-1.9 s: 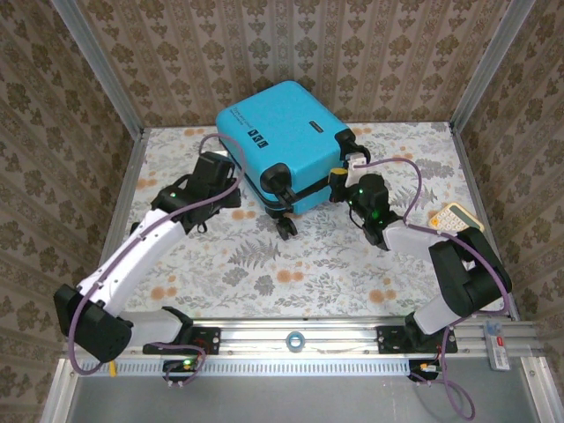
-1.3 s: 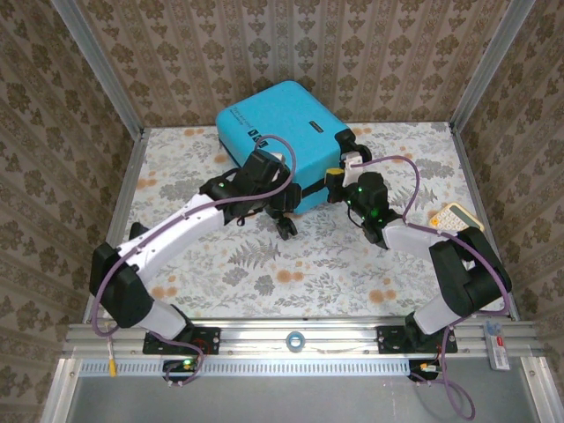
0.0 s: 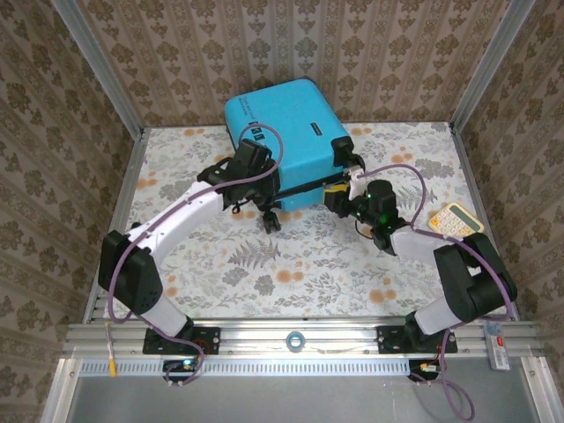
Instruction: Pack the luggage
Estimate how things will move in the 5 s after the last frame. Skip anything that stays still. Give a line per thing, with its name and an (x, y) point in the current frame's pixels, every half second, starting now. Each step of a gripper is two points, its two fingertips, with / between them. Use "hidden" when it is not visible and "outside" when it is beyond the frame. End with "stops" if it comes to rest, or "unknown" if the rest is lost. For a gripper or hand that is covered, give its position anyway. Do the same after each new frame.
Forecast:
blue wheeled suitcase: (286, 143) (284, 144) (284, 144) (284, 143) (285, 142) (286, 141) (286, 142) (286, 142) (278, 143) (266, 150) (250, 156)
robot's left gripper: (259, 183)/(272, 182) (239, 183)/(263, 184) (245, 186)/(271, 189) (248, 186)/(264, 186) (248, 182)/(262, 182) (249, 183)/(262, 183) (248, 183)/(261, 182) (247, 182)/(260, 180) (235, 184)/(247, 181) (211, 182)/(222, 181) (185, 184)/(197, 183)
robot's right gripper: (324, 191)/(331, 188) (322, 200)/(330, 198) (319, 202)/(327, 199) (310, 202)/(321, 199) (318, 186)/(318, 186) (319, 190)/(320, 190) (320, 189)/(321, 189) (326, 187)/(326, 187) (332, 183)/(332, 183) (323, 189)/(324, 189) (298, 205)/(298, 205)

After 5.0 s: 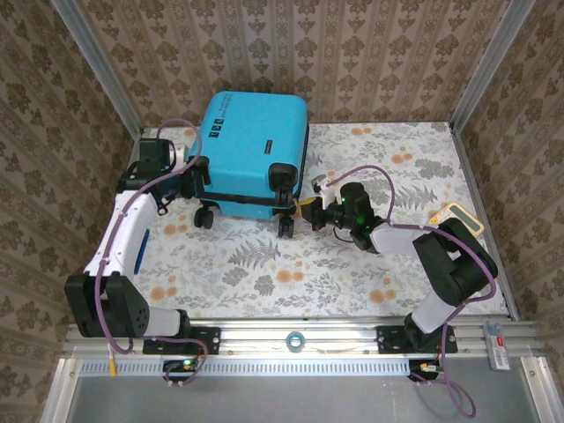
robot's left gripper: (185, 184)/(197, 183) (189, 179)/(210, 179) (239, 191)/(262, 193) (268, 196)/(291, 200) (277, 195)/(296, 200) (278, 196)/(289, 198) (275, 196)/(287, 198) (272, 195)/(284, 198) stops
robot's right gripper: (298, 205)/(298, 205) (295, 206)/(296, 206) (294, 207)/(295, 206) (294, 207)/(294, 206) (294, 207)/(295, 207) (294, 207)/(295, 207) (297, 203)/(297, 203) (294, 204)/(295, 204) (292, 206)/(295, 204) (289, 212)/(296, 205) (286, 207)/(290, 201)

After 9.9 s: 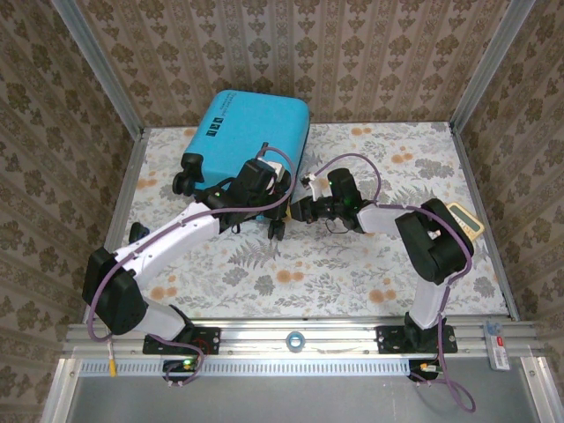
blue wheeled suitcase: (248, 155) (249, 155) (249, 155) (254, 160) (259, 164) (264, 168) (266, 167) (272, 166) (281, 163) (283, 158) (282, 156)
robot's left gripper: (272, 198)/(283, 201) (272, 198)/(283, 201) (272, 198)/(284, 201) (273, 197)/(284, 201) (269, 205)/(280, 210) (260, 221)/(270, 227) (247, 211)/(263, 219) (224, 193)/(241, 195) (212, 170)/(226, 169) (194, 157)/(207, 152) (189, 189)/(204, 178)
robot's right gripper: (287, 209)/(290, 208) (286, 210)/(289, 208) (288, 211)/(288, 211) (296, 204)/(297, 204) (311, 185)/(311, 185) (335, 167)/(336, 167) (337, 173)/(338, 173) (338, 188)/(338, 188) (332, 209)/(332, 209) (326, 215)/(326, 215) (324, 212)/(324, 212)

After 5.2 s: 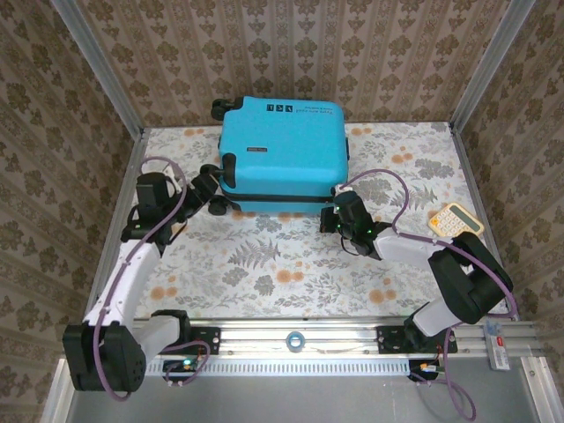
blue wheeled suitcase: (282, 156) (282, 156) (281, 155) (280, 153) (279, 151) (279, 149) (275, 149) (271, 150) stops
robot's left gripper: (202, 195)/(215, 182) (214, 178)/(223, 164) (216, 172)/(221, 162) (214, 168)/(218, 159) (211, 165)/(215, 156) (210, 160)/(215, 152) (210, 160)/(215, 153) (207, 161)/(212, 154) (178, 163)/(194, 155) (207, 146)/(232, 147) (280, 134)/(306, 144)
robot's right gripper: (324, 212)/(324, 212) (323, 212)/(324, 212) (323, 213)/(323, 213) (324, 212)/(325, 212) (330, 209)/(331, 209) (329, 205)/(329, 205) (337, 200)/(338, 201) (336, 201)/(336, 201) (327, 205)/(328, 205) stops

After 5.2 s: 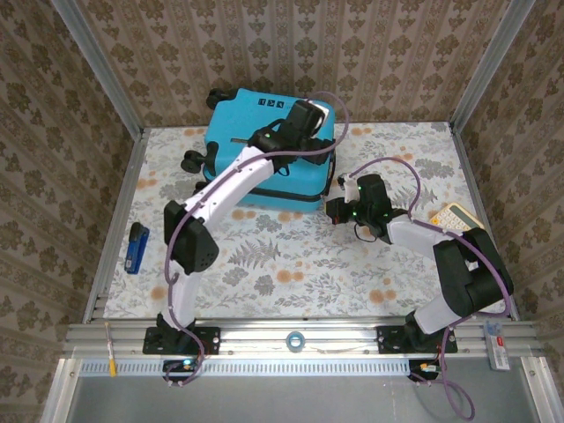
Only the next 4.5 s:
blue wheeled suitcase: (268, 151) (268, 151) (268, 151) (268, 150) (266, 148) (266, 148) (263, 151) (256, 157) (252, 162) (252, 162)
robot's left gripper: (296, 135)/(322, 147) (306, 144)/(331, 161) (308, 148)/(327, 162) (307, 149)/(324, 159) (307, 148)/(323, 157) (307, 152)/(322, 160) (306, 154)/(320, 162) (279, 175)/(294, 184) stops
robot's right gripper: (327, 205)/(327, 205) (327, 205)/(327, 205) (327, 206)/(327, 205) (332, 200)/(332, 200) (330, 198)/(330, 198) (329, 199)/(329, 199) (324, 200)/(324, 200) (301, 224)/(302, 224) (300, 225)/(300, 225) (295, 228)/(301, 223)

